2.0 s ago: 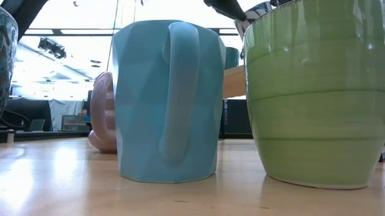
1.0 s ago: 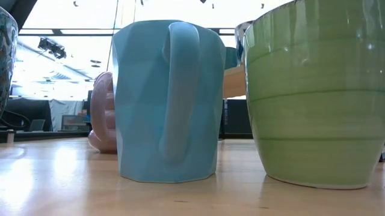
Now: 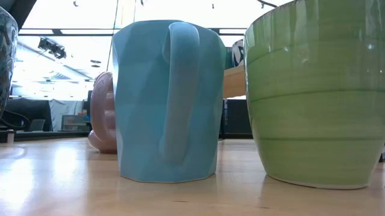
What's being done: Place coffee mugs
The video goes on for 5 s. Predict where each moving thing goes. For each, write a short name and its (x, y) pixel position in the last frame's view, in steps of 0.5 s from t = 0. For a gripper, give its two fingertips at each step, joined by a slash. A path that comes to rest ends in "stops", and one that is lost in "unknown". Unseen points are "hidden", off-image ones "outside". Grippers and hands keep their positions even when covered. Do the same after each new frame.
robot's right gripper: (249, 71)/(250, 72) (249, 72)/(253, 77) (253, 70)/(257, 75) (257, 63)/(262, 69) (264, 57)/(269, 63) (270, 39)/(274, 44) (272, 23)/(275, 29) (270, 19)/(272, 26) (272, 19)/(274, 27) (270, 16)/(272, 24) (272, 14)/(274, 25)

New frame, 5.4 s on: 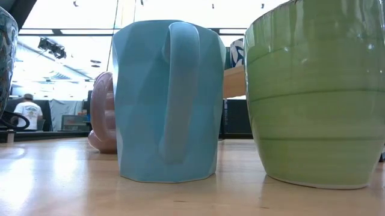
robot's right gripper: outside/(273, 8) outside outside outside outside outside outside outside outside outside outside/(325, 22)

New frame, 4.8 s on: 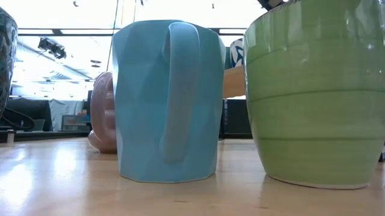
green glazed mug: (319, 91) (308, 93) (292, 91) (281, 74) (287, 44) (290, 23) (285, 44) (278, 47) stops
robot's right gripper: outside/(318, 12) (384, 29)/(333, 48) (338, 53)/(327, 57) (307, 18)/(301, 21) outside outside (285, 29)/(285, 30) (277, 33)/(277, 34) (276, 34)/(275, 36) (281, 42)/(280, 45) (283, 37)/(280, 44)

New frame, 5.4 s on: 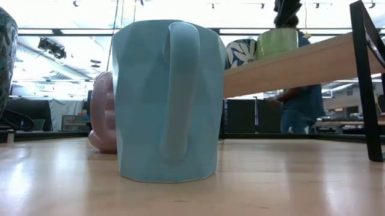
pink ribbed mug: (125, 113) (125, 113) (125, 113) (125, 113) (124, 113) (119, 109) (123, 78) (176, 6) (207, 19) (206, 35) (206, 38)
robot's left gripper: outside outside (127, 20)/(132, 8) (134, 58)/(140, 52) (124, 86)/(128, 83) (120, 108)/(120, 107) (114, 75)/(112, 73) outside (204, 10)/(204, 9) (203, 35)/(203, 35) (204, 37)/(204, 36)
robot's right gripper: (283, 16)/(279, 25) outside outside outside outside outside outside outside outside outside outside

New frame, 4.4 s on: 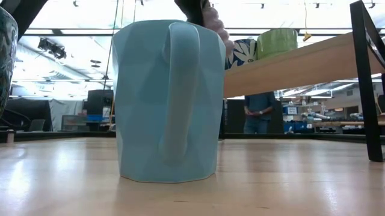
pink ribbed mug: (206, 35) (206, 37) (207, 39) (209, 41) (213, 45) (217, 47) (218, 48) (220, 49) stops
robot's left gripper: (203, 33)/(203, 32) (204, 36)/(204, 36) (205, 40)/(204, 39) (208, 38)/(207, 37) (211, 45)/(210, 44) (213, 48)/(212, 47) (215, 48)/(213, 45) (219, 37)/(218, 35) (220, 28)/(220, 25) (223, 15)/(223, 12) outside

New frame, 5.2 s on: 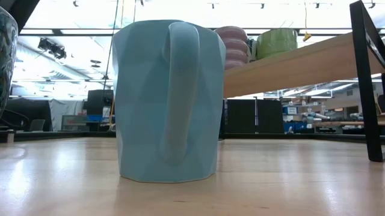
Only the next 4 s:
light blue faceted mug: (168, 101) (168, 101) (168, 101) (168, 101) (168, 101) (168, 101) (163, 101) (169, 89) (205, 26)
robot's left gripper: outside outside outside outside outside (186, 36)/outside (182, 79)/(201, 67) (183, 92)/(185, 91) outside

